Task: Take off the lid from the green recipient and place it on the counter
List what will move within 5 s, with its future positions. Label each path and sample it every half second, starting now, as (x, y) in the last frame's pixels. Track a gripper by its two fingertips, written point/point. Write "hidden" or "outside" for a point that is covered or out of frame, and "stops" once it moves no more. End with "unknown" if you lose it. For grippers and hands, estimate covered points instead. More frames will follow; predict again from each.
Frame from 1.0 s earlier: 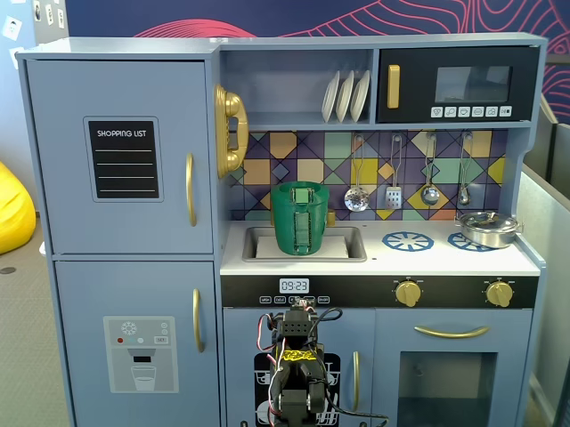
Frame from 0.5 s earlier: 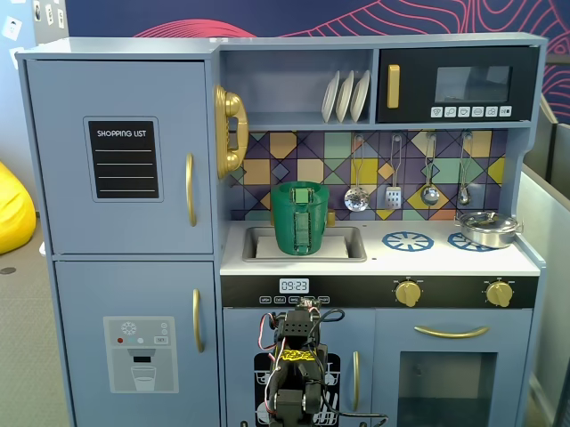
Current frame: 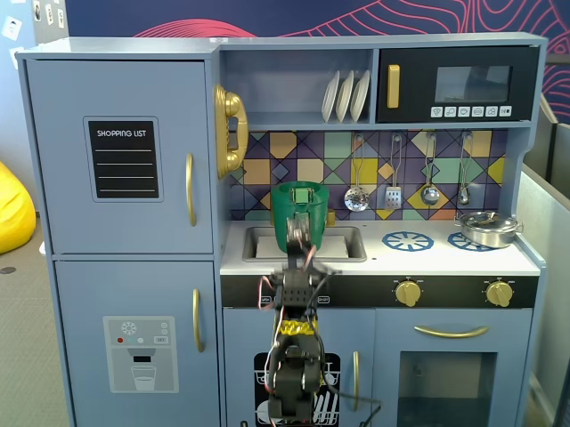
green lid: (300, 192) (300, 192) (300, 192) (300, 192) (300, 192) (299, 192) (299, 188) (323, 194) (368, 218) (404, 239) (408, 244)
black robot gripper: (289, 246)/(305, 246) (276, 223)/(307, 223) (267, 203)/(309, 204) (272, 198)/(311, 199) (279, 195)/(311, 196) (293, 195)/(310, 194) (293, 192)/(310, 191) (313, 196)/(330, 195) (354, 216)/(370, 217) (386, 233)/(402, 235) (389, 240)/(406, 243)

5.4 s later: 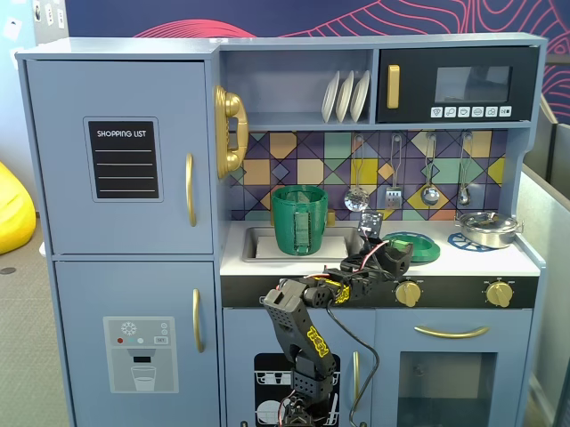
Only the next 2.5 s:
black robot gripper: (392, 246)/(409, 249) (383, 245)/(408, 249) (326, 230)/(346, 235) (305, 285)/(315, 287) (304, 311)/(311, 313) (297, 328)/(304, 328)

